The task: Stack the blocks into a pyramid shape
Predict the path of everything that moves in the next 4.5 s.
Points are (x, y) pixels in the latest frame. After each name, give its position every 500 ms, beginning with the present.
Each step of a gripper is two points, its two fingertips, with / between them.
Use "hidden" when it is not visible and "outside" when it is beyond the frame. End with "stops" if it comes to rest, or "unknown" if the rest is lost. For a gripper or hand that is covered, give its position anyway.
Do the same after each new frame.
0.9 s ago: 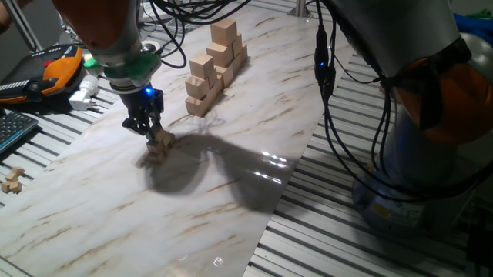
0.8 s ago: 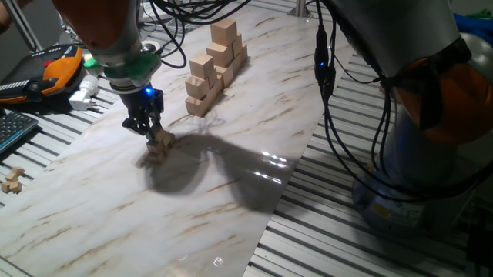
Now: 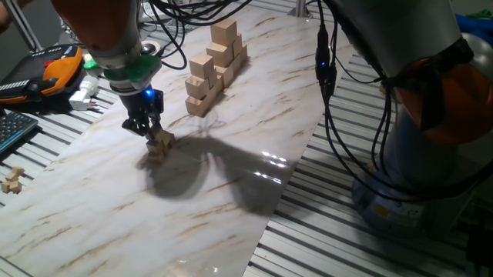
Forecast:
gripper: (150, 137)/(157, 129) (148, 138)/(158, 127) (142, 135)/(154, 122) (139, 129)/(151, 117) (143, 122)/(148, 116) (152, 117)/(152, 117) (151, 117)/(151, 117) (154, 112)/(154, 112) (172, 86)/(172, 86) (175, 76)/(175, 76)

